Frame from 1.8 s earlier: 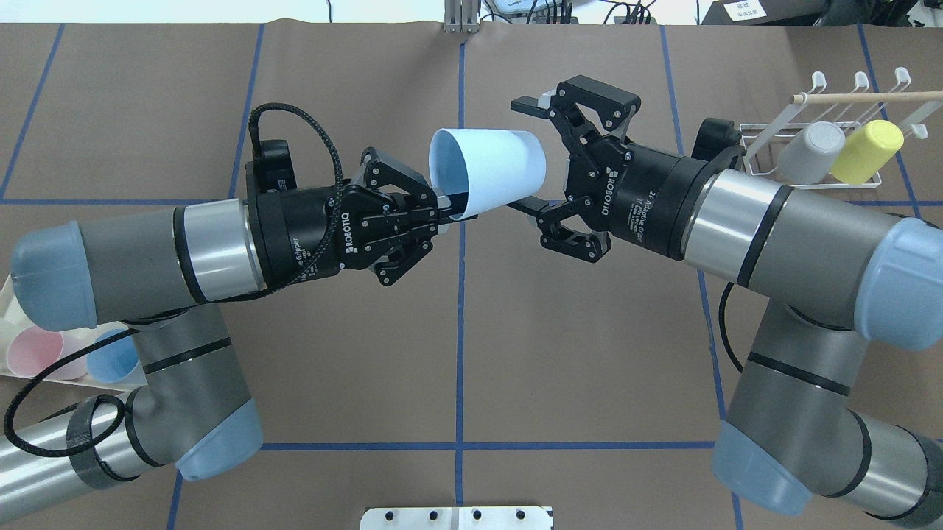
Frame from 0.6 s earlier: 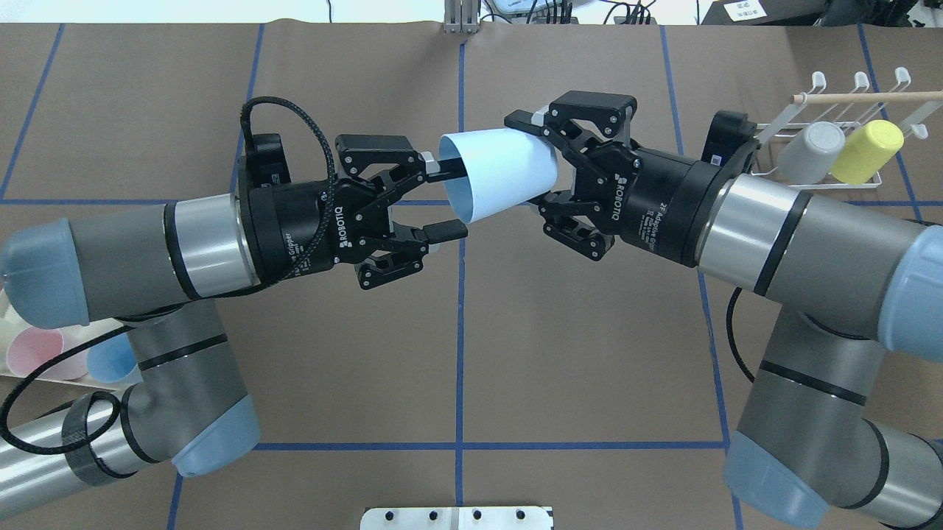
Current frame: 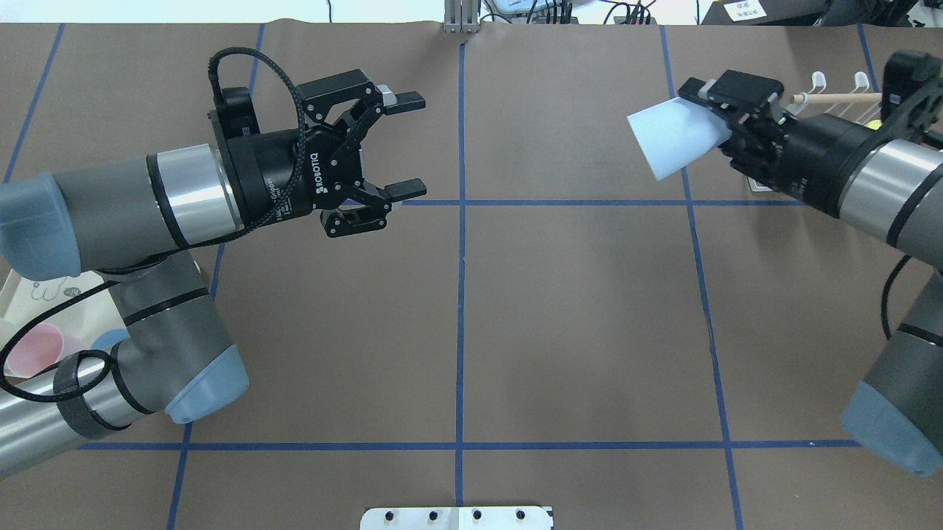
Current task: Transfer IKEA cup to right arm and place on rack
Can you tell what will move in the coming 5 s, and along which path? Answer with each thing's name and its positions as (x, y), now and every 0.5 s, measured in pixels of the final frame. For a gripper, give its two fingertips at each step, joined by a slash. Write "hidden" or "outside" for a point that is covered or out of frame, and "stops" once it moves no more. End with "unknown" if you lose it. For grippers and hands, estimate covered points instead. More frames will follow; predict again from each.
light blue cup: (679, 135) (808, 125) (903, 114) (919, 123) (928, 130) (923, 134) (916, 141) stops
robot's left gripper: (422, 182)/(421, 105) (414, 177)/(415, 106) (411, 181)/(414, 114) (409, 183)/(414, 119) (409, 185)/(414, 121) (409, 184)/(415, 121) (398, 176)/(406, 117) (283, 164)/(310, 134) (77, 138)/(124, 135) outside outside
robot's right gripper: (684, 90)/(697, 125) (826, 83)/(860, 99) (914, 80)/outside outside (942, 95)/outside (930, 94)/outside (909, 86)/outside (890, 94)/(942, 101) (887, 151)/(938, 152) (903, 209)/outside (913, 230)/outside

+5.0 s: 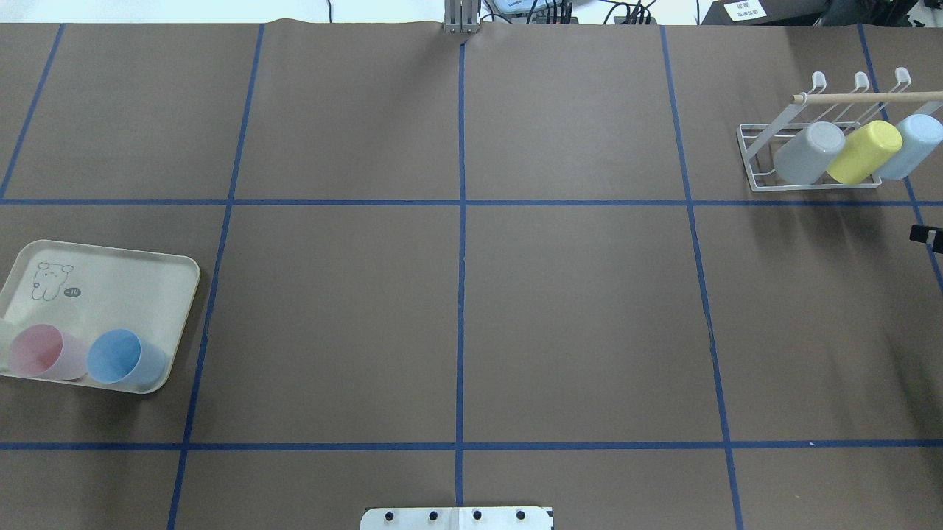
white cup: (0, 342) (0, 342) (0, 340) (0, 317) (34, 233) (70, 145) (218, 119) (341, 97) (408, 85) (416, 78) (421, 87)
robot's left gripper: outside outside outside outside outside (44, 156)/(45, 156) (207, 134)/(208, 133) (333, 120)/(334, 118) (399, 114)/(400, 112) (408, 109)/(408, 107) (415, 116)/(415, 114)
robot's right gripper: (913, 230)/outside (911, 230)/outside (905, 232)/outside (903, 222)/outside (874, 191)/(911, 202) (789, 173)/(819, 190) (684, 136)/(708, 170) (571, 109)/(588, 160) (500, 105)/(516, 165) (471, 85)/(486, 152) (473, 70)/(479, 145)

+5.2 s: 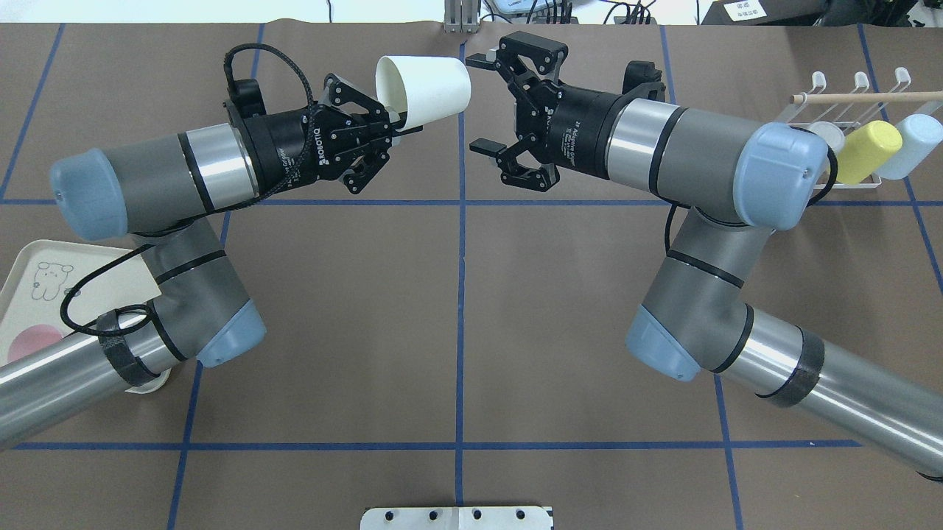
white cup: (423, 91) (437, 109) (450, 112) (454, 112) (470, 107) (509, 92) (549, 78) (638, 55) (765, 25) (805, 38) (822, 51)
robot's left gripper: (418, 121)/(418, 119) (431, 144)/(431, 142) (443, 144)/(443, 142) (447, 143)/(447, 141) (448, 150)/(448, 134) (432, 171)/(433, 107) (397, 157)/(405, 97) (383, 149)/(395, 94) (376, 147)/(390, 95) stops
robot's right gripper: (471, 65)/(476, 142) (469, 70)/(476, 145) (467, 75)/(477, 148) (464, 74)/(473, 146) (461, 79)/(467, 137) (470, 70)/(476, 126) (536, 47)/(553, 92) (653, 4)/(687, 30) outside (812, 7)/(856, 18) (819, 22)/(863, 33)

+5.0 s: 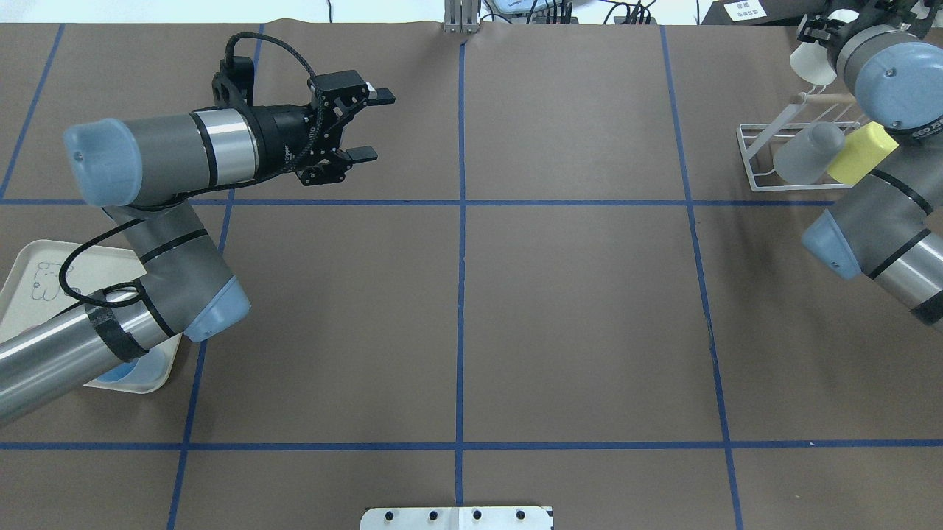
white cup: (822, 52) (826, 57) (832, 62) (823, 72) (810, 91) stops
robot's left gripper: (374, 149)/(390, 99) (375, 149)/(391, 98) (375, 149)/(391, 98) (375, 148)/(391, 97) (362, 147)/(378, 96) (258, 146)/(280, 112) (123, 156)/(159, 144) (23, 213)/(70, 213) outside/(34, 274) outside/(25, 296) outside/(37, 333)
robot's right gripper: (819, 23)/(862, 33) (819, 29)/(861, 40) (827, 37)/(869, 47) (819, 44)/(860, 54) (805, 44)/(862, 58) (799, 50)/(857, 64) (788, 69)/(845, 83) (776, 78)/(832, 91) (771, 83)/(827, 96) (770, 92)/(826, 104) (766, 96)/(822, 107)

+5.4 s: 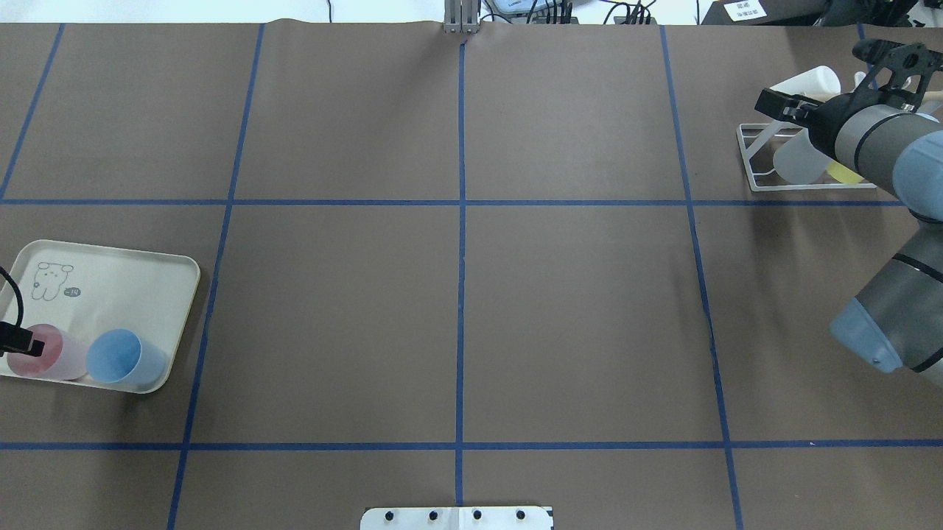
pink cup: (47, 353) (45, 345) (57, 286) (111, 208) (237, 127) (358, 95) (390, 95) (408, 111) (429, 139) (446, 140) (455, 147)
robot's left gripper: outside/(43, 346) (24, 344)/(26, 344) outside/(1, 286) (83, 217)/(84, 216) (210, 143)/(211, 141) (352, 119)/(352, 117) (371, 123)/(371, 121) (392, 145)/(392, 143) (411, 174)/(411, 171) (430, 177)/(430, 175) (440, 186)/(440, 183)
robot's right gripper: (765, 96)/(821, 107) (764, 96)/(820, 108) (747, 102)/(802, 113) (699, 119)/(748, 137) (655, 138)/(696, 169) (608, 126)/(637, 180) (557, 111)/(574, 179) (510, 127)/(525, 194) (495, 125)/(508, 196) (482, 128)/(496, 200) (480, 125)/(491, 199)

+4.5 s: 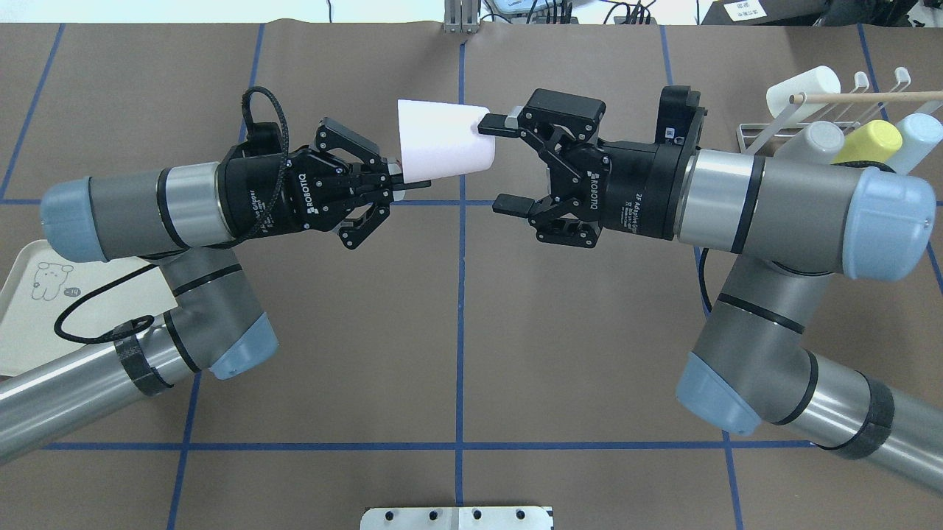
pink cup: (445, 140) (455, 147) (458, 155) (460, 162) (460, 162) (514, 142) (580, 118) (672, 75) (775, 24) (825, 21) (851, 30)
robot's left gripper: (428, 177)/(428, 175) (440, 185)/(440, 183) (442, 194)/(442, 192) (444, 198)/(443, 196) (445, 205)/(443, 193) (431, 217)/(419, 154) (397, 188)/(387, 119) (391, 175)/(386, 110) (389, 164)/(390, 103) (380, 152)/(394, 102) (385, 150)/(402, 101)
robot's right gripper: (483, 128)/(496, 200) (480, 125)/(491, 199) (480, 121)/(490, 196) (477, 125)/(485, 190) (475, 127)/(482, 184) (478, 125)/(484, 180) (565, 100)/(576, 143) (679, 44)/(703, 75) (782, 1)/(816, 21) outside/(898, 8) (869, 9)/(908, 25)

